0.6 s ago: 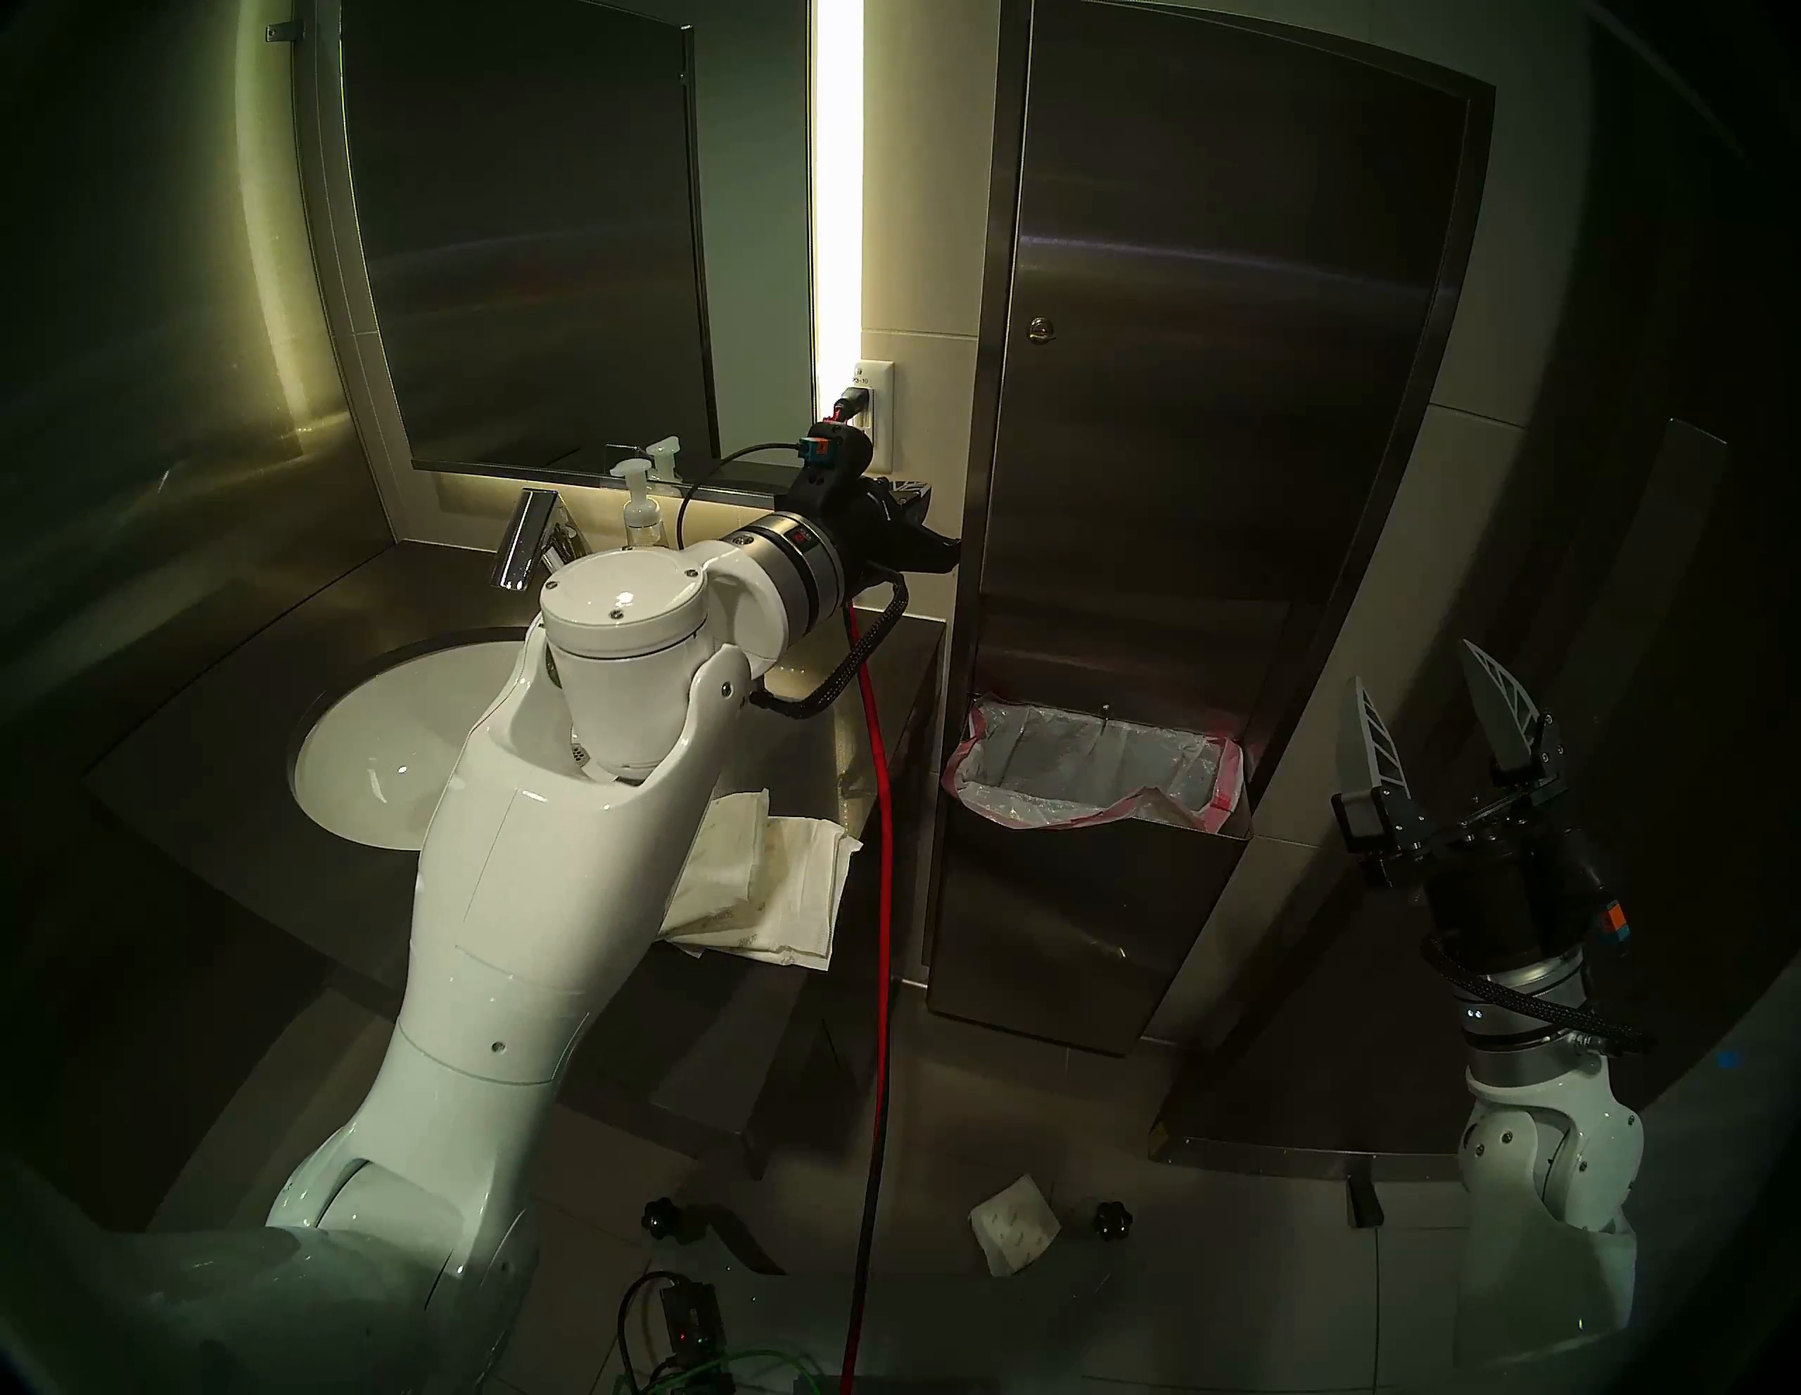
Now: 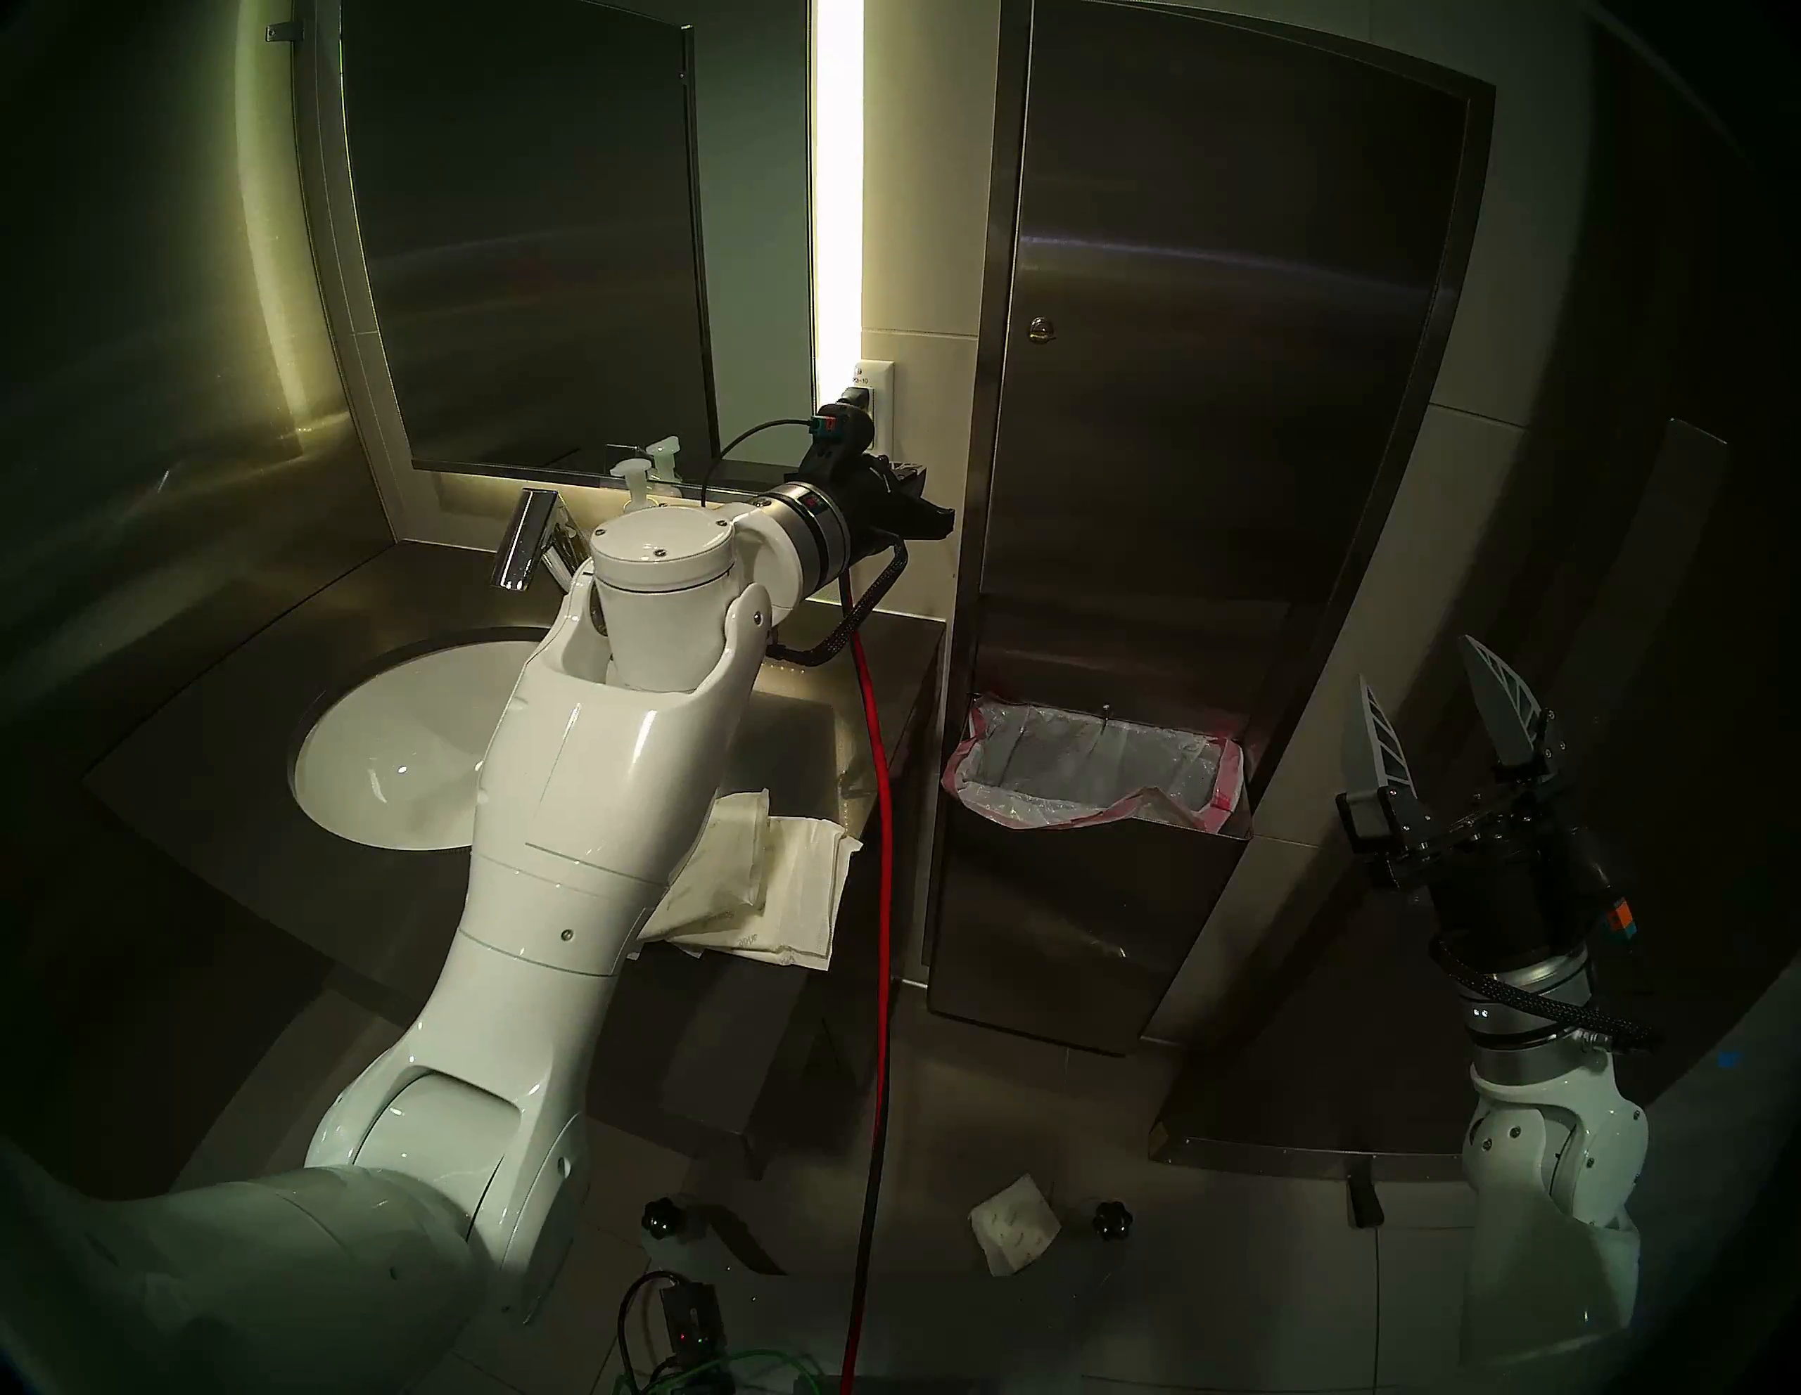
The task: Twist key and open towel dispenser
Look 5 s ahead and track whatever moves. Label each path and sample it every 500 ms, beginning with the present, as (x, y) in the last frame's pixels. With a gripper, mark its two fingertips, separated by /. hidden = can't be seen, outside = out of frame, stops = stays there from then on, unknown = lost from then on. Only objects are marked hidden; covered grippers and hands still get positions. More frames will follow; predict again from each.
stainless steel towel dispenser door: (1207, 312) (1207, 312) (1207, 312) (1208, 313) (1220, 318) (1272, 335) (1324, 351) (1363, 366) (1400, 382) (1436, 395) (1466, 399)
robot's left gripper: (902, 475)/(905, 476) (955, 470)/(958, 471) (972, 460)/(975, 461) (974, 451)/(976, 452) (984, 426)/(987, 427) (992, 442)/(995, 443) (1159, 436)/(1162, 436) (1147, 338)/(1220, 335) (1013, 386)/(1106, 387) (1000, 407)/(1102, 398) (1002, 398)/(1105, 384)

